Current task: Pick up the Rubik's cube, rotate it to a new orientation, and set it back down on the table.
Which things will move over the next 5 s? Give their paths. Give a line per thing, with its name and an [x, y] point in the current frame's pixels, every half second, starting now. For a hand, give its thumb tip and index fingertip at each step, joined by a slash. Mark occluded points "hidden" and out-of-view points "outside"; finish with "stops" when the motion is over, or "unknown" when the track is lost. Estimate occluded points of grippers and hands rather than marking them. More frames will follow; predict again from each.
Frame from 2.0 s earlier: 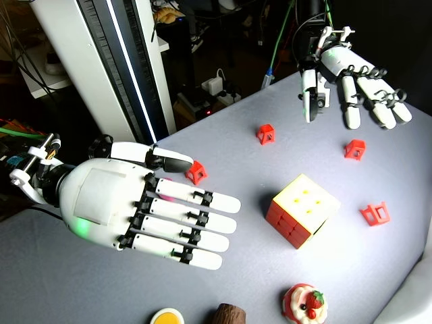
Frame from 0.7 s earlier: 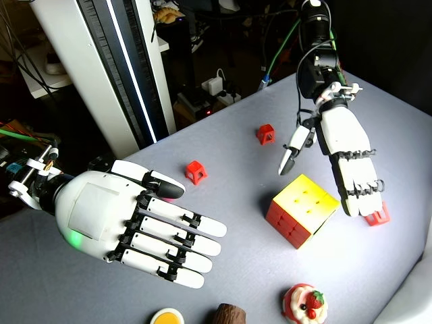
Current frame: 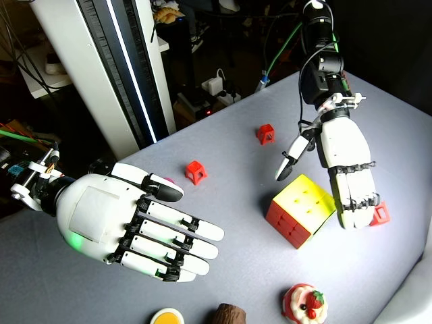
Rubik's cube: [302, 211] [302, 211] [300, 209] [297, 200] [296, 186] [293, 170] [291, 159] [287, 154] [283, 150] [283, 150] [295, 152]
left robot hand: [182, 194]/[223, 235] [183, 195]/[223, 235] [184, 192]/[222, 235] [183, 191]/[224, 229] [186, 186]/[231, 217] [196, 182]/[243, 215] [208, 179]/[257, 210] [221, 168]/[272, 191] [233, 157]/[288, 172] [235, 152]/[291, 165] [232, 132]/[288, 136]
right robot hand: [278, 180]/[347, 227] [277, 185]/[339, 234] [274, 186]/[330, 233] [274, 180]/[322, 223] [270, 164]/[317, 204] [265, 145]/[313, 179] [264, 133]/[311, 161] [261, 128]/[304, 154] [259, 124]/[297, 147] [258, 124]/[296, 149] [264, 126]/[308, 153]

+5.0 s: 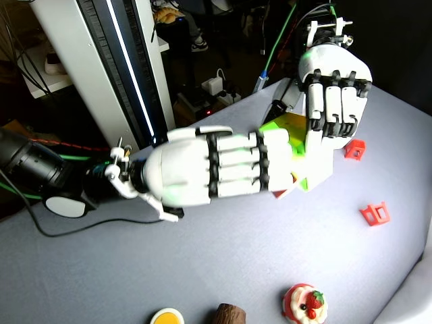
Rubik's cube: [295, 152] [300, 148] [302, 148] [302, 148] [299, 148] [297, 147] [297, 150] [299, 160] [302, 170] [312, 178] [333, 185]
left robot hand: [232, 132]/[288, 136] [219, 112]/[273, 109] [210, 115]/[259, 114] [207, 114]/[258, 115] [212, 125]/[262, 130] [212, 133]/[261, 140] [207, 132]/[255, 140] [203, 128]/[252, 138] [199, 124]/[249, 135] [196, 123]/[247, 135] [196, 126]/[246, 138]
right robot hand: [264, 126]/[308, 153] [266, 123]/[305, 136] [263, 131]/[307, 137] [262, 132]/[306, 138] [259, 131]/[303, 138] [256, 130]/[300, 134] [258, 132]/[301, 134] [266, 142]/[309, 147] [274, 151]/[317, 159] [281, 150]/[329, 160] [286, 133]/[345, 144]

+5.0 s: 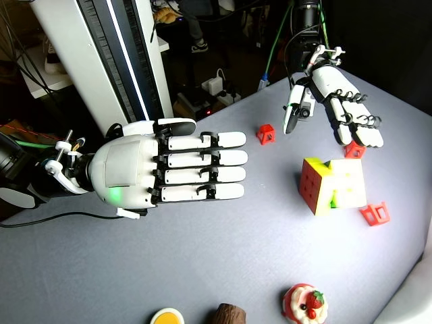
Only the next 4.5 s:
Rubik's cube: [333, 185] [333, 185] [333, 185] [333, 185] [333, 181] [329, 176] [325, 172] [321, 168] stops
left robot hand: [196, 126]/[246, 138] [194, 130]/[243, 145] [194, 136]/[242, 153] [194, 139]/[241, 157] [193, 141]/[239, 159] [194, 142]/[240, 159] [193, 143]/[239, 160] [193, 144]/[238, 161] [191, 143]/[237, 162] [185, 144]/[229, 164]
right robot hand: [286, 133]/[345, 144] [298, 130]/[372, 141] [286, 145]/[348, 187] [288, 155]/[334, 198] [281, 148]/[320, 186] [271, 137]/[316, 171] [266, 129]/[308, 163] [262, 122]/[298, 157] [274, 104]/[333, 121] [288, 103]/[354, 93]

